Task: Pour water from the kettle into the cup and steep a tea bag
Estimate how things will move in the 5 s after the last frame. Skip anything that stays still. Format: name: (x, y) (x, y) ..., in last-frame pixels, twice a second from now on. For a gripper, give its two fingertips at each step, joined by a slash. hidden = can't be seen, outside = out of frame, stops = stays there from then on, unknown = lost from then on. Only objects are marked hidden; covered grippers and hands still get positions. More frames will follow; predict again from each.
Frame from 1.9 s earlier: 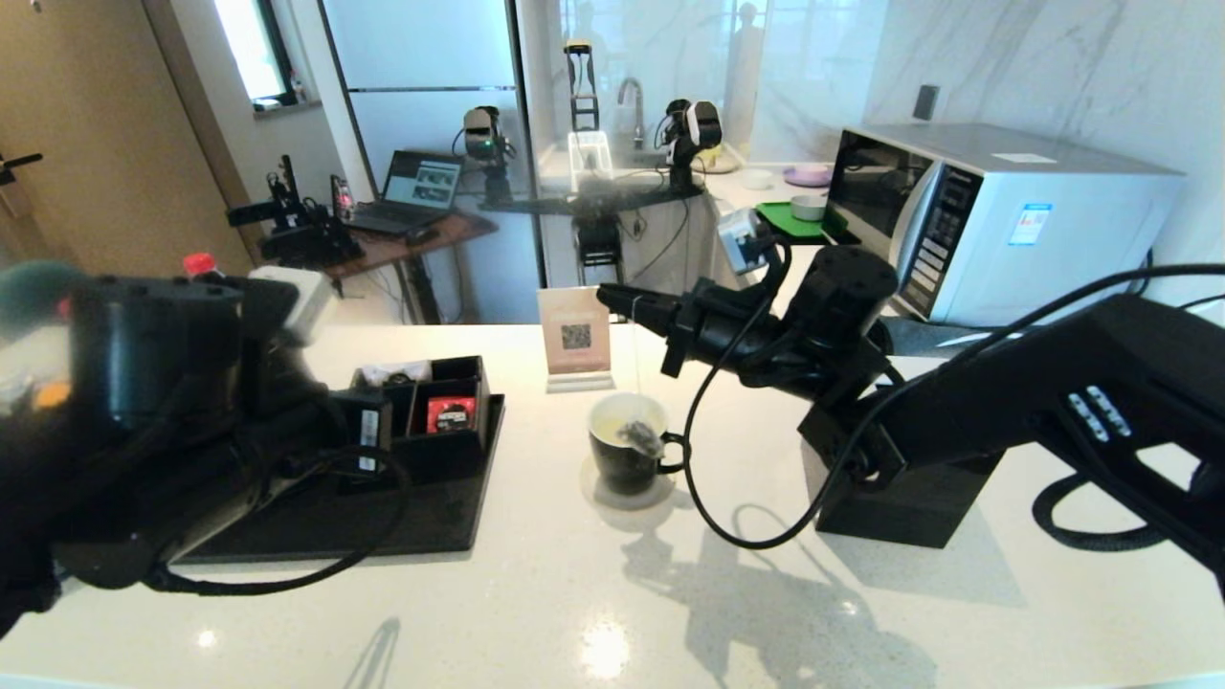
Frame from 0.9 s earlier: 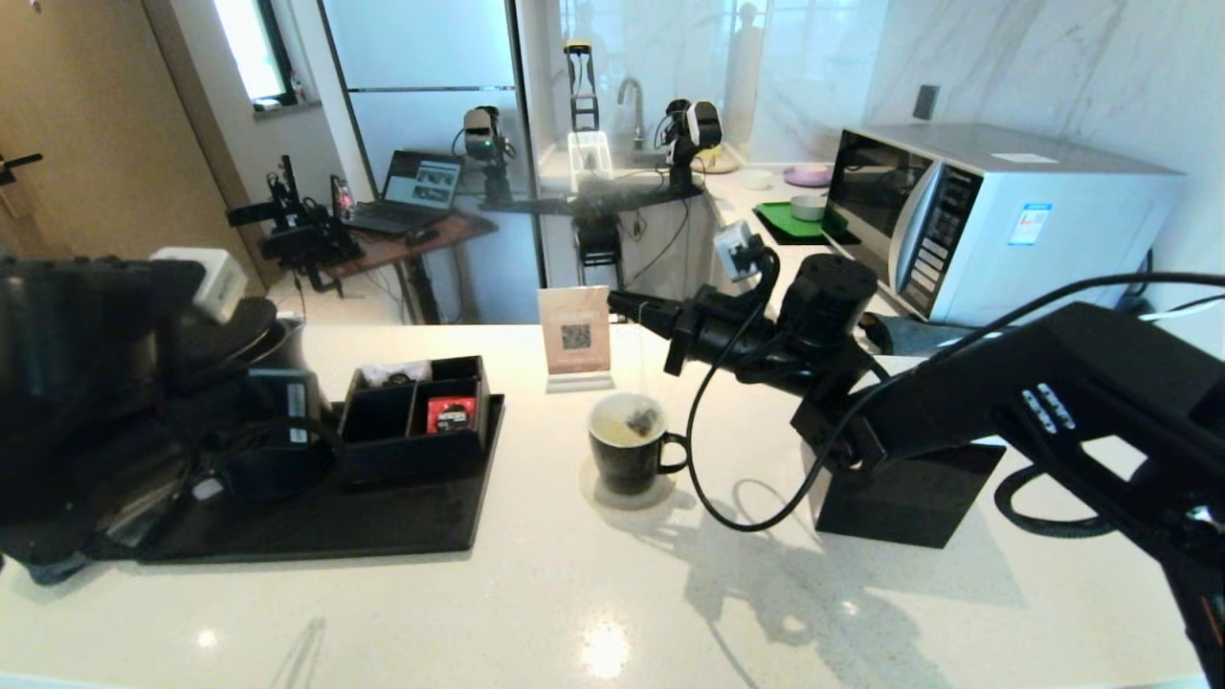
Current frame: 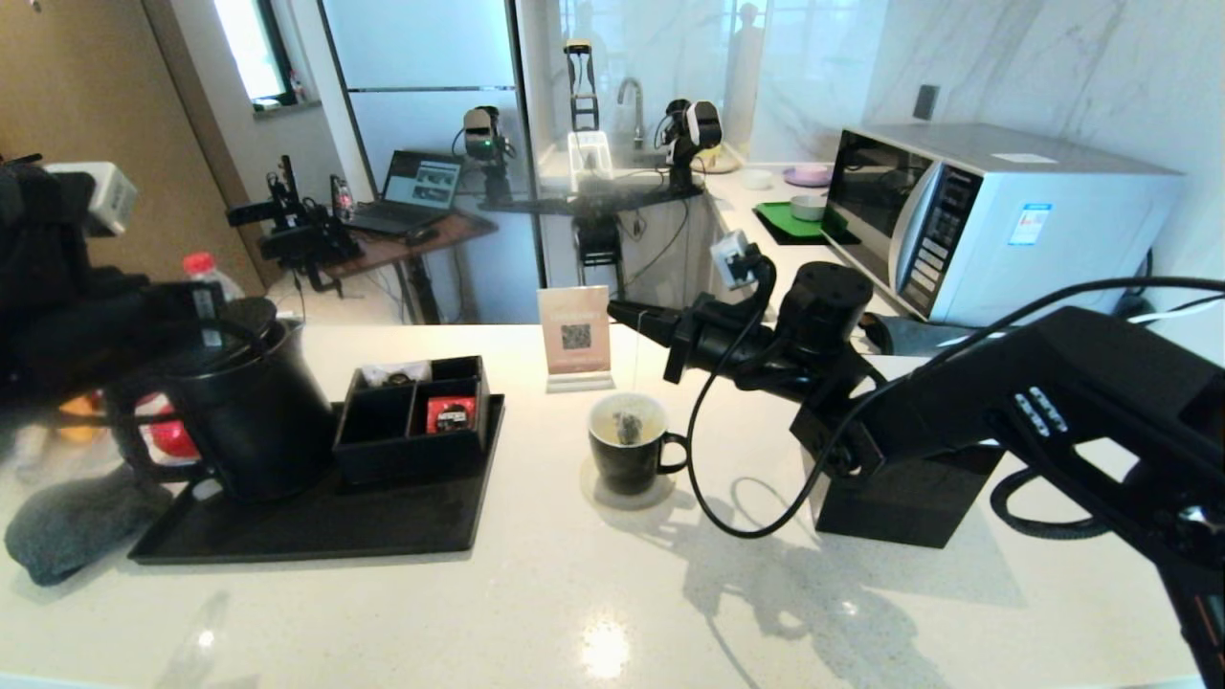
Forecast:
tea bag: (628, 425) (634, 429) (643, 427) (640, 430) (638, 432) (637, 433) (636, 433) (636, 433) (634, 434) (644, 417) (671, 390)
robot's left gripper: (197, 291)/(201, 290) (152, 297)/(155, 296) (164, 297)/(167, 297) (192, 313)/(195, 313) (207, 329)/(210, 329) (210, 326)/(213, 325) (211, 311)/(214, 310) (202, 354)/(205, 353) (195, 406)/(198, 405) (194, 414)/(198, 413) (183, 446)/(186, 445)
robot's right gripper: (613, 292)/(614, 291) (614, 294)/(615, 293) (623, 299)/(624, 298) (630, 304)/(631, 303) (638, 304)/(639, 303) (639, 308)/(639, 307) (643, 305)/(644, 304) (646, 324)/(646, 323) (644, 325)/(645, 324) (642, 281)/(643, 280) (658, 245)/(659, 244)

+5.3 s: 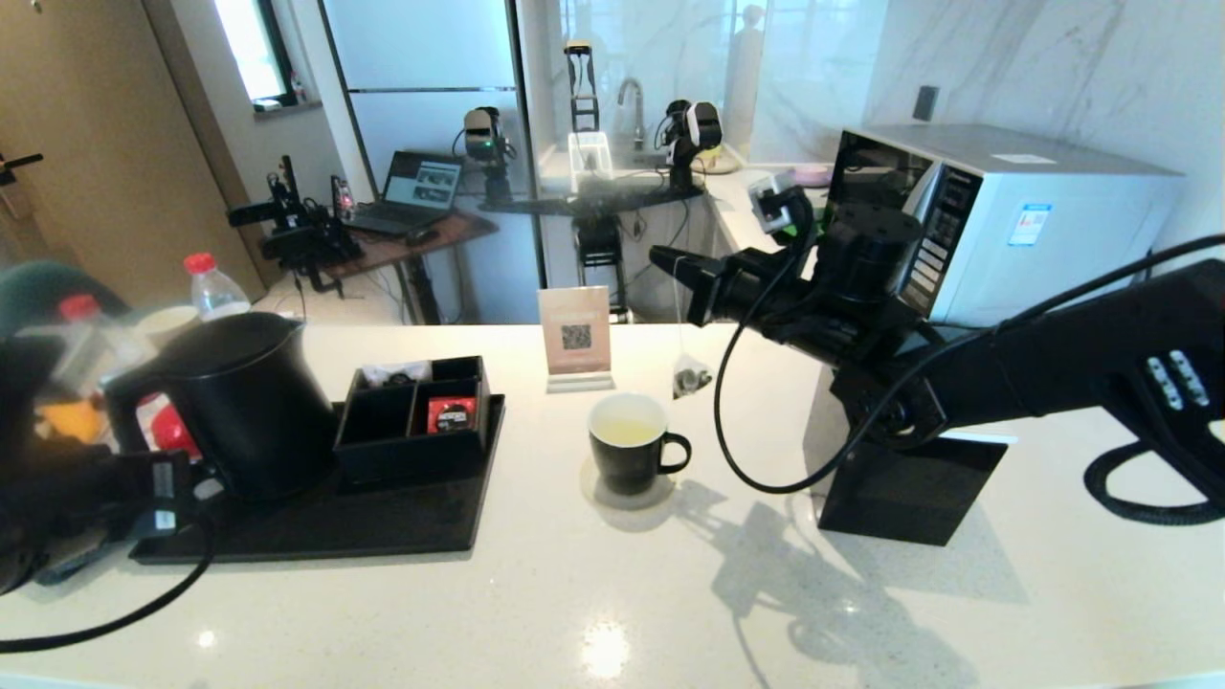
tea bag: (689, 377) (648, 382) (637, 395) (639, 415) (641, 428) (634, 433) (635, 433) (637, 433) (628, 423) (632, 389) (640, 396)
robot's left gripper: (178, 453)/(182, 452) (172, 473)/(176, 473) (152, 567)/(156, 567) (128, 675)/(131, 675) outside outside outside outside stops
robot's right gripper: (653, 237)/(655, 236) (645, 240)/(647, 239) (631, 251)/(632, 251) (624, 277)/(626, 277) (621, 311)/(623, 311) (616, 320)/(618, 319) (611, 319)/(612, 318) (611, 325)/(613, 325) (615, 297)/(616, 297) (623, 233)/(625, 233) (622, 239)/(624, 239)

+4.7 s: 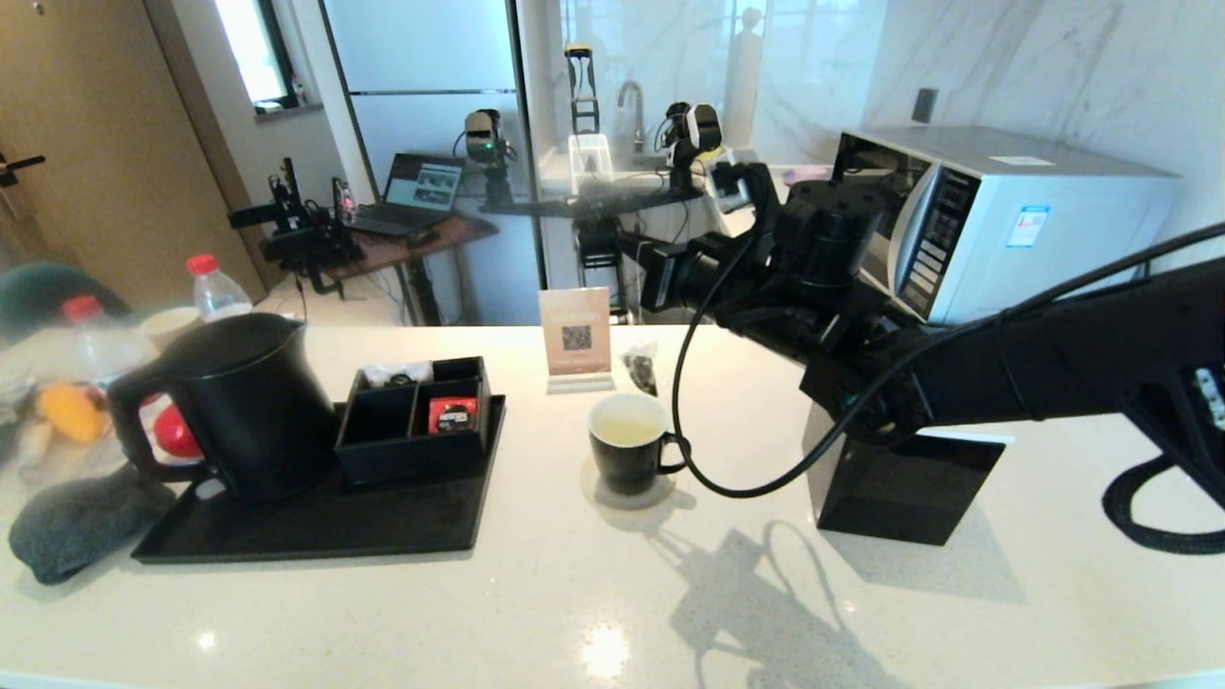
tea bag: (641, 369) (639, 416) (627, 434) (628, 436) (630, 430) (632, 433) (634, 440) (635, 441) (636, 442) (653, 438) (715, 388)
robot's right gripper: (622, 221)/(624, 221) (617, 272)/(619, 271) (614, 338)/(615, 337) (603, 354)/(605, 353) (608, 316)/(610, 316) (610, 285)/(612, 285) (611, 296)/(613, 295) (616, 291)/(619, 290) (623, 302)/(625, 301) (641, 276)/(643, 275) (717, 213)/(719, 213)

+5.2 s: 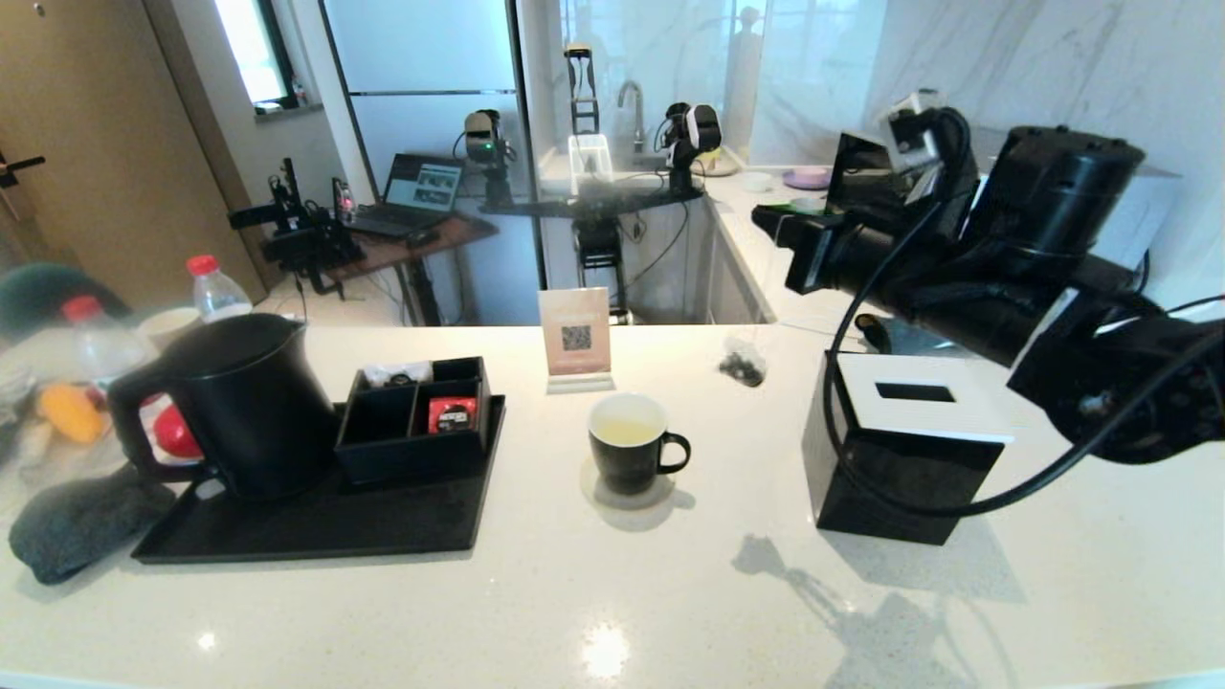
tea bag: (743, 364) (787, 367) (831, 370) (867, 373) (877, 371) (923, 360) (910, 387) (912, 392) (915, 397) (917, 402) hidden
robot's right gripper: (761, 196)/(763, 195) (850, 162)/(852, 162) (900, 166)/(902, 166) (911, 224)/(913, 224) (923, 217)/(925, 217) (941, 189)/(943, 189) (959, 230)/(962, 230) (967, 247)/(970, 247) (944, 274)/(947, 274) (928, 294)/(930, 294) (924, 307)/(926, 307)

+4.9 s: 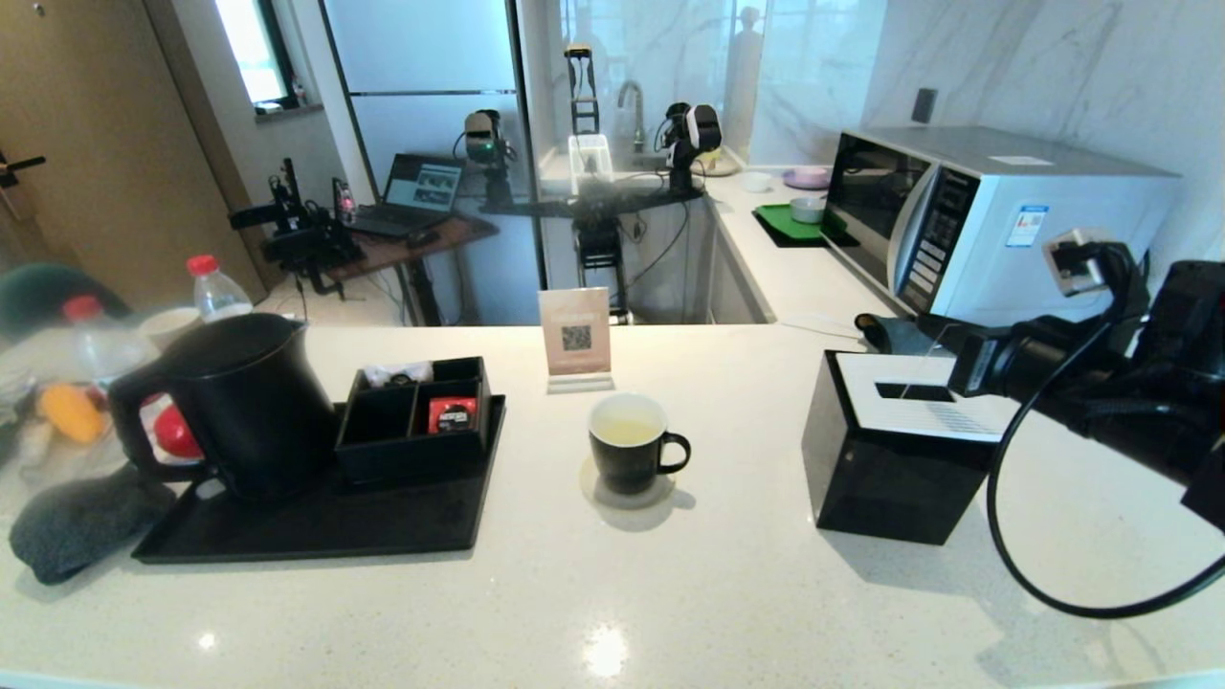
robot's right gripper: (924, 306)/(927, 306) (912, 314)/(933, 312) (904, 321)/(964, 311) (952, 321)/(1034, 305) (996, 328)/(1091, 306) (994, 338)/(1091, 313) (990, 347)/(1085, 322) (1010, 329)/(1070, 314) (1046, 340)/(1048, 340) (1030, 343)/(1032, 343) (993, 351)/(995, 351)

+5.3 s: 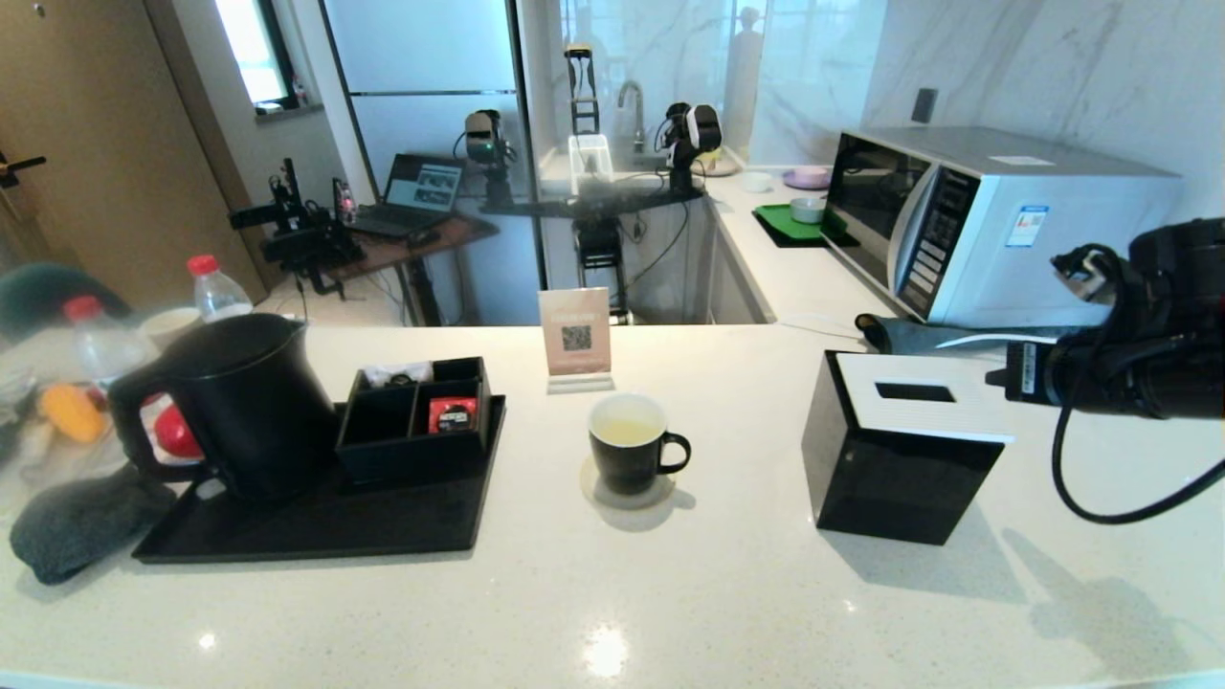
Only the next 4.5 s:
robot's right gripper: (986, 364)/(988, 364) (977, 371)/(979, 371) (959, 366)/(961, 366) (959, 370)/(961, 371) (960, 375)/(962, 375) (982, 321)/(984, 321) (1079, 231)/(1082, 231) outside outside outside

